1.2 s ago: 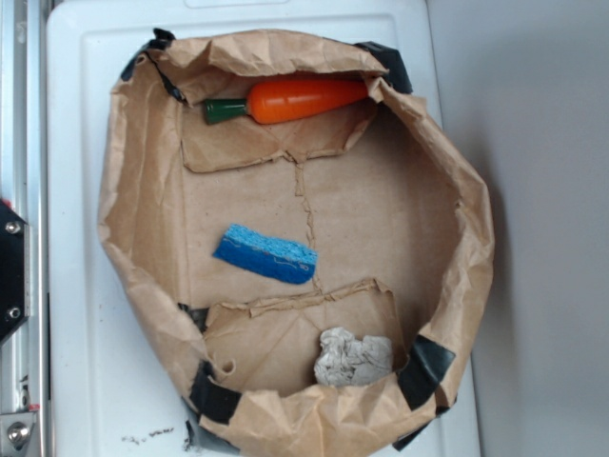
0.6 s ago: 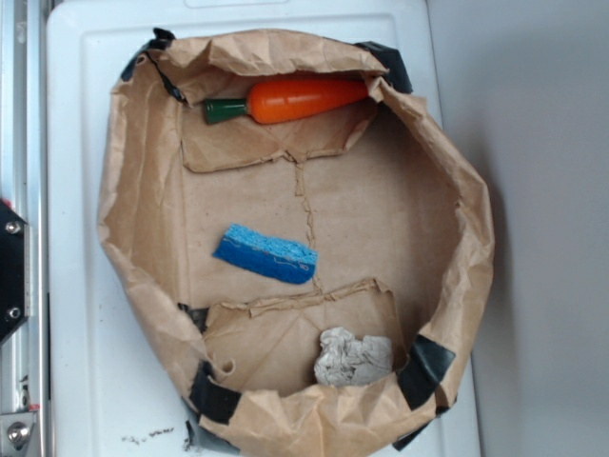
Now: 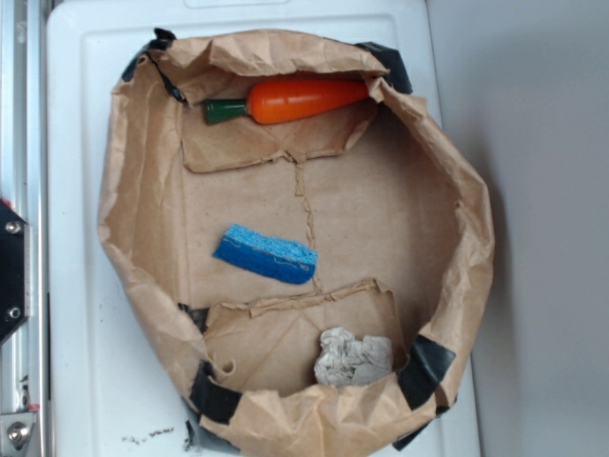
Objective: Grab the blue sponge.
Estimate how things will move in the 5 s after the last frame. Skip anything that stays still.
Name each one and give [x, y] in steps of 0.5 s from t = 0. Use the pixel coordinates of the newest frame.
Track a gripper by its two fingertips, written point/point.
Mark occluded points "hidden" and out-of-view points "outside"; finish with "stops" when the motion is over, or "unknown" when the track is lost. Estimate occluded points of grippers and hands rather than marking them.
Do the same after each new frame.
blue sponge: [265, 254] [265, 254] [265, 254] [265, 254] [265, 254] [265, 254] [265, 254] [265, 254] [265, 254] [254, 268] [241, 277]
robot's right gripper: outside outside outside [80, 237]/[64, 371] [189, 219]/[161, 344] [204, 216]/[180, 343] [235, 214]/[216, 334] [296, 206]/[280, 309] [273, 202]/[251, 289] [252, 244]/[230, 305] [222, 257]/[204, 305]

